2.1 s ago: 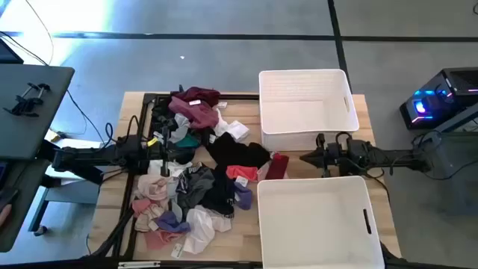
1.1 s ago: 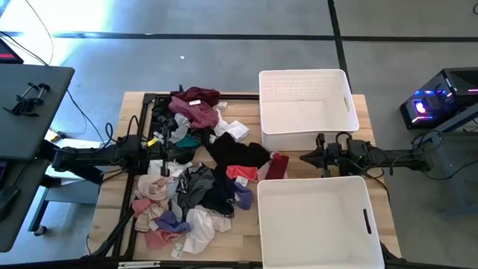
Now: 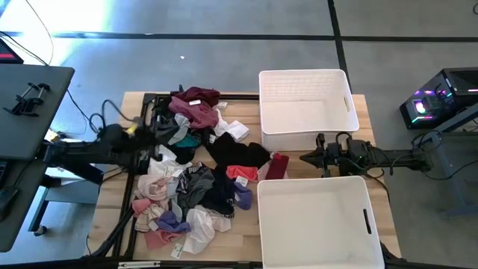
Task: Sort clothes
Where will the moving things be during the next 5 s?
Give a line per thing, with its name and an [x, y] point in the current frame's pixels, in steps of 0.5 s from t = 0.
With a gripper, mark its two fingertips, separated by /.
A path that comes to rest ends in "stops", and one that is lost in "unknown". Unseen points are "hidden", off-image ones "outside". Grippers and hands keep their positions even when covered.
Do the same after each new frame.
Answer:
black garment: [237, 152] [237, 152] [237, 152] [238, 153] [239, 153] [238, 139] [258, 123] [276, 73] [294, 108] [282, 121] [282, 121]
coral red garment: [242, 173] [242, 173] [242, 173] [242, 173] [242, 173] [230, 160] [228, 153] stops
robot's left gripper: [183, 128]/[183, 128] [214, 126]/[214, 126] [226, 136]/[228, 139] [223, 144]/[227, 150] [225, 151]/[226, 152] [234, 128]/[234, 128] [244, 95]/[244, 95] [281, 61]/[281, 61] [290, 76]/[292, 79] [282, 84]/[283, 90] [253, 98]/[255, 104]

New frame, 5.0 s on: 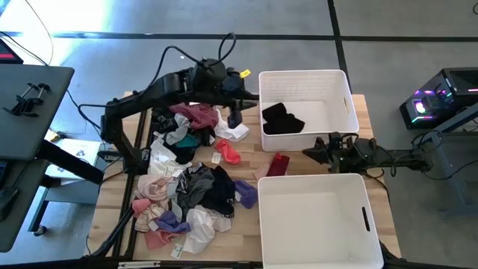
pale pink garment: [267, 171] [267, 171] [267, 171] [267, 171] [267, 171] [264, 171] [252, 163] [243, 149] [237, 138] [228, 139] [256, 109]
burgundy sock: [277, 167] [277, 167] [277, 167] [277, 167] [278, 167] [277, 167] [269, 169] [262, 170] stops
robot's left gripper: [253, 98]/[255, 104] [247, 111]/[247, 113] [240, 138]/[240, 139] [241, 169]/[240, 172] [256, 167]/[257, 175] [259, 174]/[259, 175] [245, 158]/[245, 158] [235, 141]/[235, 141] [235, 130]/[235, 130] [233, 127]/[233, 127] [227, 115]/[228, 121]
robot's right gripper: [303, 151]/[303, 151] [327, 132]/[327, 132] [297, 127]/[297, 127] [264, 122]/[264, 122] [258, 130]/[258, 130] [264, 138]/[264, 138] [270, 141]/[270, 140] [266, 145]/[268, 138] [234, 144]/[236, 136] [228, 132]/[228, 131] [257, 116]/[257, 116]

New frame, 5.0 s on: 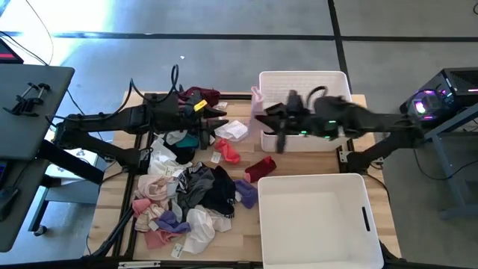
pale pink garment: [256, 109] [276, 166] [297, 223] [301, 226] [306, 229] stops
white garment: [232, 129] [232, 129] [232, 129] [232, 129] [232, 129] [232, 129] [232, 129] [232, 130] [234, 133] [236, 138] [237, 152]
robot's left gripper: [227, 115]/[228, 121] [227, 115]/[228, 121] [228, 109]/[230, 115] [228, 109]/[230, 115] [228, 110]/[230, 116] [227, 117]/[228, 124] [235, 132]/[237, 138] [236, 135]/[238, 140] [233, 139]/[234, 142] [233, 142]/[233, 142] [233, 145]/[233, 145]
robot's right gripper: [257, 116]/[257, 116] [291, 182]/[291, 182] [299, 231]/[299, 231] [306, 228]/[306, 228] [312, 234]/[314, 230] [295, 212]/[296, 208] [276, 131]/[280, 126] [271, 131]/[275, 126] [270, 135]/[274, 131] [265, 144]/[269, 139] [244, 145]/[248, 134]

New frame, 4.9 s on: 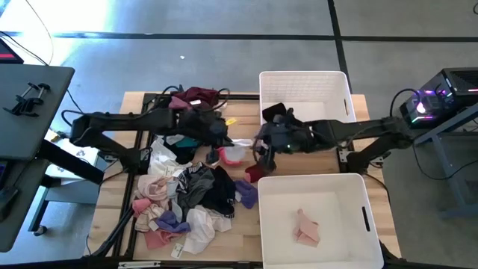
pale pink garment: [306, 229] [306, 229] [306, 229] [306, 229] [306, 229] [306, 229] [306, 229] [306, 229] [306, 229] [306, 228] [308, 215]
white garment: [237, 150] [236, 158] [236, 155] [236, 154] [237, 153] [262, 177] [293, 208] [312, 228] [315, 231] [314, 232] [310, 234]
robot's left gripper: [233, 144]/[233, 144] [236, 150]/[236, 150] [235, 150]/[235, 150] [241, 145]/[241, 145] [244, 140]/[244, 141] [234, 119]/[234, 125] [233, 112]/[233, 118] [232, 106]/[234, 112] stops
robot's right gripper: [249, 147]/[253, 138] [236, 153]/[238, 143] [237, 154]/[238, 149] [237, 156]/[239, 146] [234, 150]/[234, 149] [266, 151]/[266, 150] [302, 208]/[302, 208] [310, 236]/[310, 235] [313, 227]/[314, 225] [317, 231]/[322, 226] [304, 193]/[308, 187]

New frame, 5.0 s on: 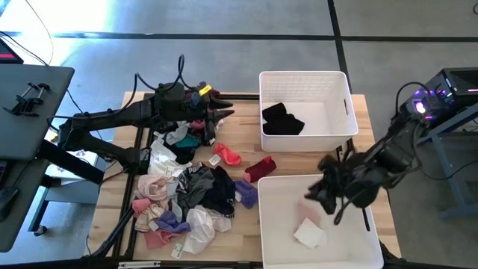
burgundy sock: [260, 170] [260, 170] [260, 170] [259, 170] [254, 165] [249, 160] [243, 154] [241, 147] [242, 146] [241, 141] [250, 129]
robot's left gripper: [233, 106]/[234, 111] [236, 121]/[236, 126] [225, 142]/[226, 147] [244, 163]/[244, 168] [247, 174]/[248, 178] [239, 169]/[239, 169] [234, 149]/[234, 149] [232, 144]/[232, 144] [235, 140]/[235, 141] [237, 133]/[237, 133] [237, 133]/[237, 133]
robot's right gripper: [304, 193]/[308, 187] [281, 147]/[285, 139] [256, 142]/[259, 133] [261, 133]/[264, 125] [261, 133]/[265, 125] [264, 134]/[268, 126] [257, 147]/[260, 139] [244, 152]/[248, 142] [240, 154]/[244, 144] [235, 148]/[237, 144] [258, 123]/[258, 123]

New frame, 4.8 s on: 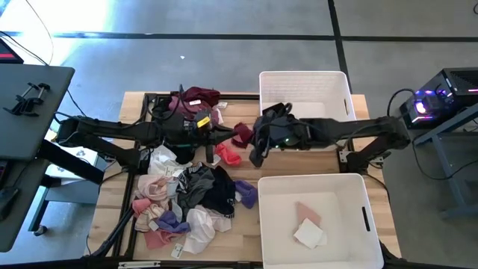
burgundy sock: [242, 135] [261, 120] [280, 105] [290, 102] [292, 117] [292, 126] stops
robot's left gripper: [237, 133]/[237, 133] [237, 132]/[237, 132] [237, 129]/[237, 130] [236, 126]/[238, 134] [236, 128]/[238, 136] [236, 128]/[237, 136] [234, 117]/[237, 125] [226, 132]/[229, 139] [226, 153]/[228, 160] [224, 160]/[224, 161] [235, 153]/[235, 153]
robot's right gripper: [242, 135]/[243, 135] [282, 103]/[282, 103] [295, 97]/[295, 97] [292, 91]/[292, 91] [301, 102]/[303, 101] [297, 106]/[302, 102] [287, 111]/[291, 105] [263, 138]/[265, 131] [262, 135]/[264, 129] [266, 143]/[268, 137] [256, 156]/[257, 149]

